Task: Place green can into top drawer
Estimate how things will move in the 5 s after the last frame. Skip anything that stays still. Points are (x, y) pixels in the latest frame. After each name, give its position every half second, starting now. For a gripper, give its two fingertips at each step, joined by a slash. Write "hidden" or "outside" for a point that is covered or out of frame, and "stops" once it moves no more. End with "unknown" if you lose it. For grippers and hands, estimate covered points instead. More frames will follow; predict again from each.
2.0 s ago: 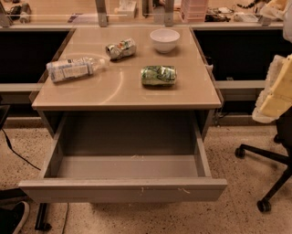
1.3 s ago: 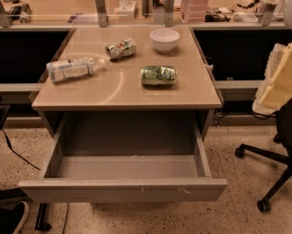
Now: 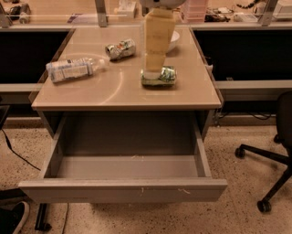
robot gripper with yellow fingers: (151, 76)/(154, 0) (156, 71)/(161, 0) (177, 62)/(185, 0) (173, 66)/(182, 9) (160, 76)/(171, 19) (155, 81)/(167, 32) (157, 81)/(170, 37) (157, 83)/(172, 42) (158, 85)/(173, 48) (158, 83)/(166, 59) (158, 80)/(164, 62)

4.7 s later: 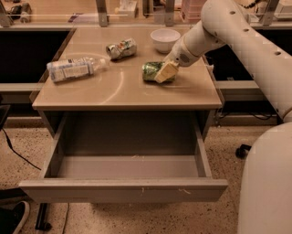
green can: (159, 72) (158, 71) (156, 74) (155, 75) (154, 71) (160, 102) (166, 122) (168, 131) (168, 134) (170, 140) (173, 149)
robot gripper with yellow fingers: (158, 80)/(164, 62) (158, 79)/(164, 63) (157, 81)/(163, 65) (155, 83)/(162, 65) (154, 81)/(163, 60) (159, 112)/(169, 91) (164, 131)/(174, 112) (165, 139)/(175, 123) (165, 142)/(175, 127) (167, 148)/(177, 133) (170, 154)/(179, 142)

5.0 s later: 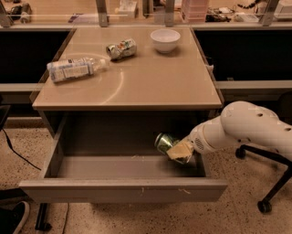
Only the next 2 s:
green can: (173, 149) (173, 149) (173, 149) (178, 154) (183, 159)
robot gripper with yellow fingers: (170, 154)/(179, 142) (170, 154)/(179, 142) (169, 154)/(178, 142) (167, 157)/(180, 141) (164, 160)/(181, 139)

